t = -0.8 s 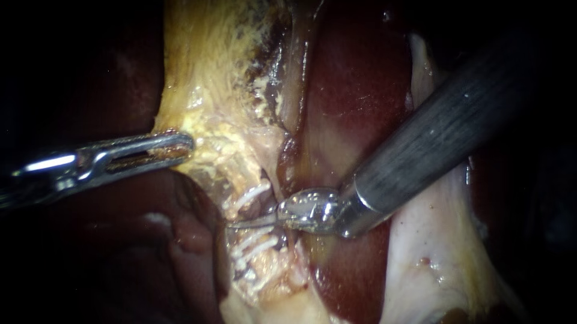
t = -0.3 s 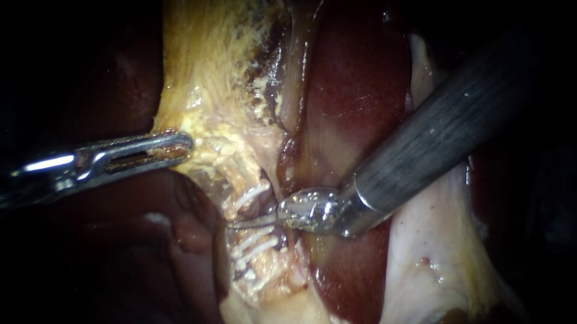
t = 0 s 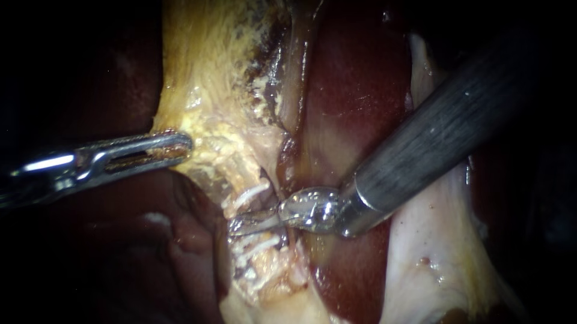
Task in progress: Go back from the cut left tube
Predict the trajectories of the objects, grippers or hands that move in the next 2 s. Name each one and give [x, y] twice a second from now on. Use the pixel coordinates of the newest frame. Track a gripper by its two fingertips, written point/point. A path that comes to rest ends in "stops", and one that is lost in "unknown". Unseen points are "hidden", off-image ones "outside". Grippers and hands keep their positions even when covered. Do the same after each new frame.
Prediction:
yellow gallbladder with clipped duct: [225, 97] [224, 96] [223, 95] [237, 95] [251, 95]
left gripper: [192, 140]/[189, 151] [190, 139]/[188, 149] [188, 137]/[186, 148] [211, 134]/[209, 144] [233, 131]/[232, 140]
right gripper: [233, 223]/[230, 235] [236, 220]/[236, 253] [246, 233]/[269, 274] [283, 202]/[299, 246] [319, 170]/[330, 217]

